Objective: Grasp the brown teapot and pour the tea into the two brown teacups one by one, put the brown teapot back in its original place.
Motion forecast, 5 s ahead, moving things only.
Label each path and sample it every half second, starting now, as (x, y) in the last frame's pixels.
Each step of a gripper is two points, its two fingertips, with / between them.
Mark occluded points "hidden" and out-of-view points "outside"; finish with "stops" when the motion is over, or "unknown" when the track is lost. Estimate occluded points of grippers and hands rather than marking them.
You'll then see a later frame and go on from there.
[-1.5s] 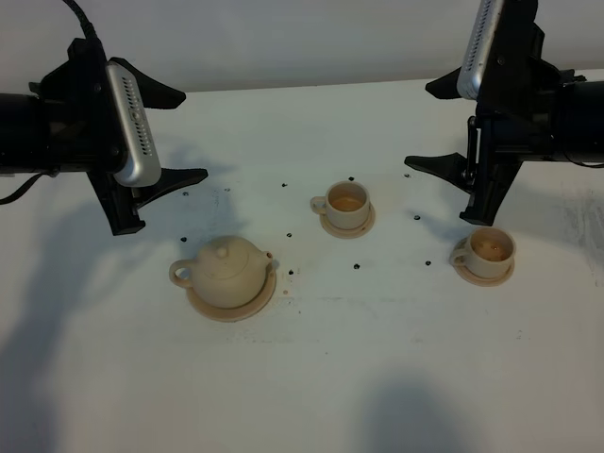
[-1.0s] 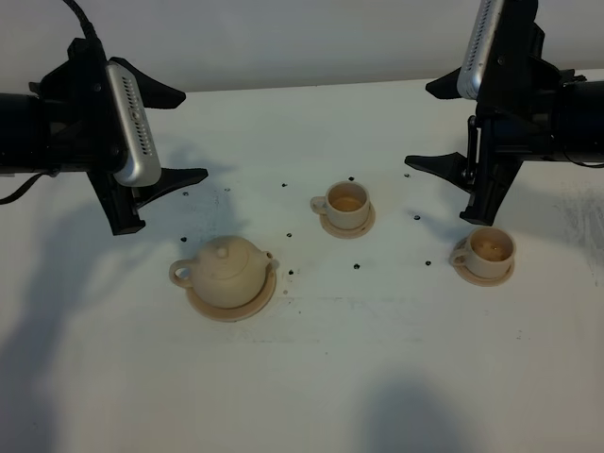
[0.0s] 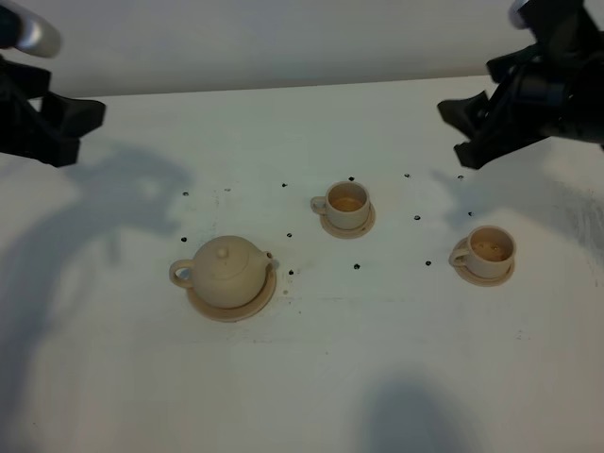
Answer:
left gripper: (96, 105)/(105, 112) (92, 123)/(97, 135) (87, 142)/(89, 158) (82, 154)/(81, 174) (81, 153)/(80, 174) (89, 141)/(89, 161) (157, 182)/(154, 199) (177, 195)/(173, 211) (166, 214)/(157, 233) (151, 237)/(136, 260) (141, 248)/(124, 275)

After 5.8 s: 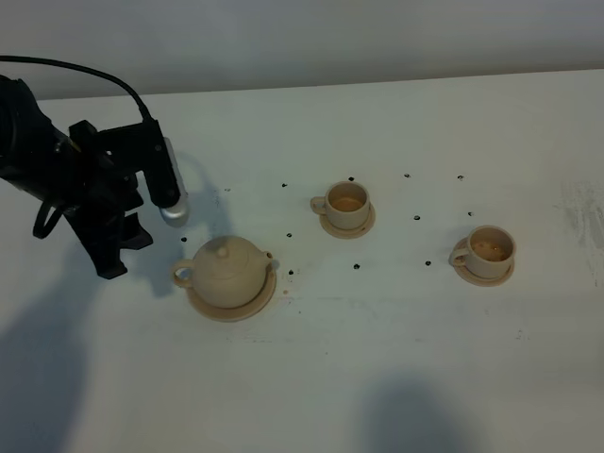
brown teapot: (226, 272) (226, 272) (226, 272) (226, 272) (226, 272) (226, 272) (226, 272) (226, 272) (227, 270) (226, 260) (228, 228)
left gripper: (160, 206)/(153, 242) (171, 223)/(166, 261) (176, 237)/(170, 275) (181, 241)/(175, 277) (186, 245)/(181, 279) (193, 247)/(190, 279) (193, 254)/(190, 279) (192, 261)/(191, 280) (191, 262)/(191, 276) (188, 254)/(189, 265) (190, 222)/(191, 234)

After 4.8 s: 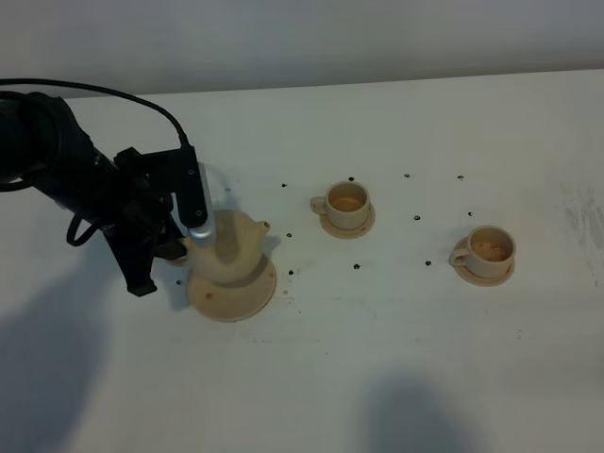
brown teapot: (224, 246) (235, 201) (260, 173) (277, 162) (287, 154) (294, 152) (299, 154) (302, 155) (302, 159) (306, 160) (310, 152)
left gripper: (185, 241)/(186, 252) (197, 195)/(198, 206) (222, 165)/(223, 176) (241, 150)/(240, 161) (252, 139)/(250, 150) (260, 134)/(258, 146) (265, 134)/(263, 144) (269, 132)/(266, 143) (272, 132)/(268, 143) (279, 132)/(273, 141) (285, 124)/(280, 132)

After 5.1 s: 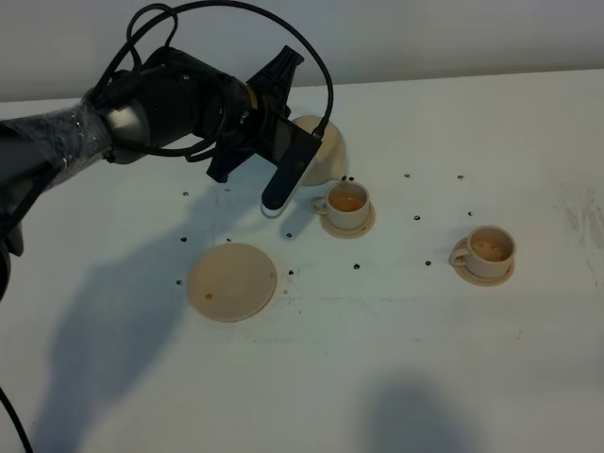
brown teapot: (311, 150) (311, 148) (314, 150) (317, 151) (319, 150) (321, 147) (322, 144) (323, 143) stops
left gripper: (287, 122)/(281, 130) (287, 120)/(281, 128) (291, 121)/(285, 129) (295, 121)/(289, 129) (298, 120)/(292, 128) (300, 117)/(294, 124) (302, 114)/(295, 122) (303, 113)/(296, 119) stops

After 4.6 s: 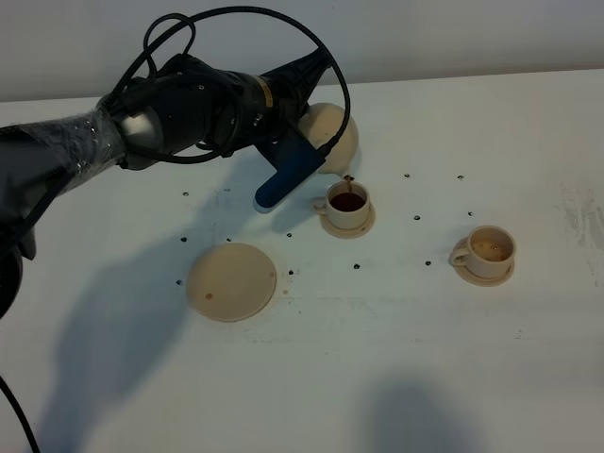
brown teapot: (325, 139) (324, 139) (324, 139) (324, 139) (327, 142) (328, 145) (328, 145) (309, 141) (296, 139) (288, 146) (284, 165)
left gripper: (306, 109)/(298, 116) (306, 109)/(299, 116) (307, 109)/(299, 115) (308, 110)/(300, 116) (310, 112)/(303, 118) (310, 115)/(302, 121) (306, 114)/(299, 122) (278, 118)/(274, 128) (261, 132)/(264, 142) (252, 154)/(260, 162) (250, 179)/(259, 187)

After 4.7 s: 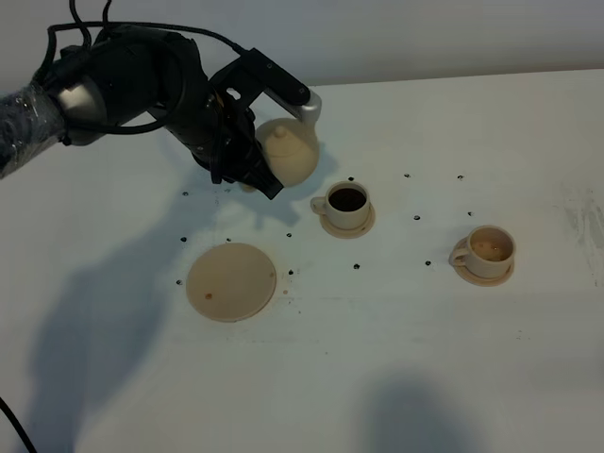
brown teapot: (285, 152) (283, 176) (282, 188) (326, 176) (382, 162) (419, 144) (446, 168) (456, 169) (452, 183) (453, 188) (463, 181)
left gripper: (250, 166)/(259, 174) (250, 190)/(259, 197) (249, 200)/(258, 208) (289, 188)/(298, 196) (341, 173)/(350, 180) (382, 138)/(387, 149) (411, 154)/(411, 166) (418, 150)/(416, 162) (420, 156)/(415, 167) (426, 156)/(419, 166) (439, 149)/(431, 158)

